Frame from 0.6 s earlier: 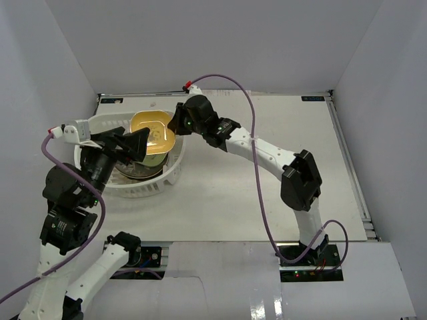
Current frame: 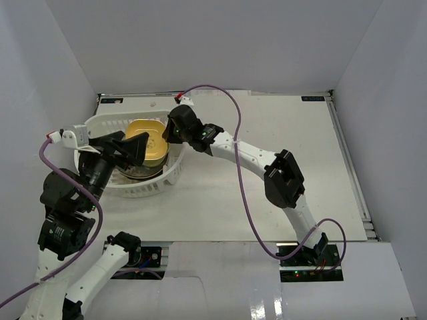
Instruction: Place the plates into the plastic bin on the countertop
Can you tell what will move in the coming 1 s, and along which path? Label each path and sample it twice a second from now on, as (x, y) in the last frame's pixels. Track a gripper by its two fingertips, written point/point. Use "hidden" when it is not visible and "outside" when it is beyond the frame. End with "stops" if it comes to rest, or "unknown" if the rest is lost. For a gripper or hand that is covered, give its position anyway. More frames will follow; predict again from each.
robot's left gripper: (124, 130)/(147, 131) (124, 129)/(147, 130) (114, 129)/(139, 128)
robot's right gripper: (164, 135)/(164, 135) (149, 141)/(164, 142) (173, 148)/(193, 144)

